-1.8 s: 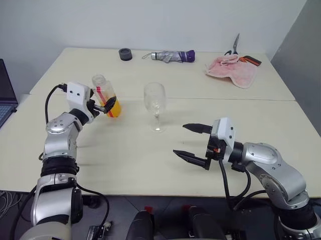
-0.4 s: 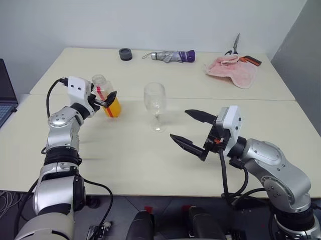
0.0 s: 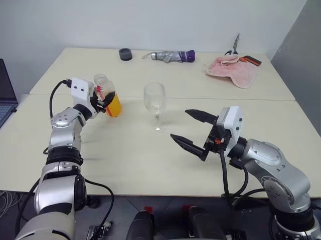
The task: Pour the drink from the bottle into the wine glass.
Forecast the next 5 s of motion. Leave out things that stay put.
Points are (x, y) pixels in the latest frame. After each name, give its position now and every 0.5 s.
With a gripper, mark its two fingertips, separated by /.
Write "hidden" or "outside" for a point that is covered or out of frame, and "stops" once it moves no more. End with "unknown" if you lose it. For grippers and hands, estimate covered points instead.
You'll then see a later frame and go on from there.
clear bottle of orange drink: (108, 97) (110, 95) (132, 86) (135, 76) (136, 71) (134, 68) (132, 65) (131, 63) (130, 59) stops
left gripper: (115, 91)/(97, 87) (116, 91)/(99, 86) (139, 82)/(122, 76) (144, 76)/(127, 67) (145, 78)/(138, 61) (142, 76)/(141, 58) (139, 76)/(140, 57) (138, 74)/(140, 56) (137, 71)/(139, 53) stops
right gripper: (185, 111)/(170, 134) (184, 112)/(169, 136) (188, 105)/(171, 128) (184, 98)/(166, 119) (183, 101)/(166, 120) (183, 101)/(166, 120) (183, 101)/(166, 121) (183, 102)/(166, 122) (184, 103)/(167, 124) (184, 105)/(168, 125) (185, 106)/(169, 126)

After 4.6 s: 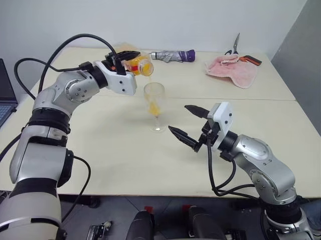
clear bottle of orange drink: (131, 59) (131, 58) (131, 56) (131, 55) (131, 54) (131, 52) (131, 52) (121, 66) (109, 83) (96, 101) (94, 105)
left gripper: (138, 71)/(140, 53) (137, 70)/(140, 51) (137, 69)/(140, 50) (136, 68)/(140, 49) (136, 68)/(140, 48) (137, 65)/(140, 46) (137, 65)/(141, 46) (127, 74)/(124, 59) (115, 84)/(104, 75) (102, 94)/(83, 91) (100, 98)/(80, 96)
right gripper: (185, 106)/(168, 126) (186, 106)/(169, 126) (187, 107)/(170, 126) (188, 107)/(170, 125) (187, 107)/(170, 126) (187, 108)/(170, 127) (186, 109)/(170, 128) (183, 111)/(169, 133) (180, 114)/(168, 139) (177, 118)/(168, 145) (175, 118)/(167, 145)

